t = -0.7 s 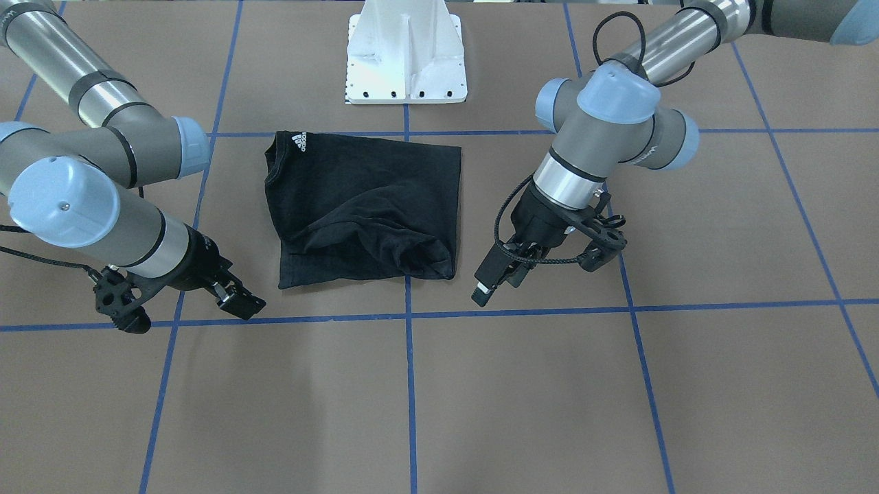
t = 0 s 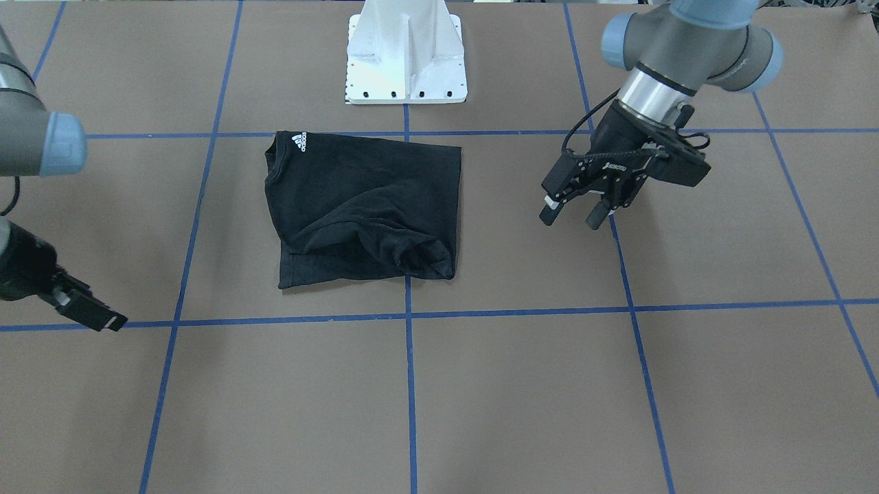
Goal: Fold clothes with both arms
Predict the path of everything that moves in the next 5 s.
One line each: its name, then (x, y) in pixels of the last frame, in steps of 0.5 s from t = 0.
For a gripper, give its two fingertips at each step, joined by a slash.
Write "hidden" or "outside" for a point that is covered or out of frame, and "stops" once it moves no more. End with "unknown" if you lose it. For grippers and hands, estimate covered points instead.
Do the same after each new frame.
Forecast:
robot's left gripper: (608, 219)/(563, 211) (745, 199)/(688, 179) outside/(818, 175) outside/(878, 177) outside outside/(876, 170) outside outside stops
robot's right gripper: (98, 322)/(60, 295) outside outside outside outside outside outside outside outside stops

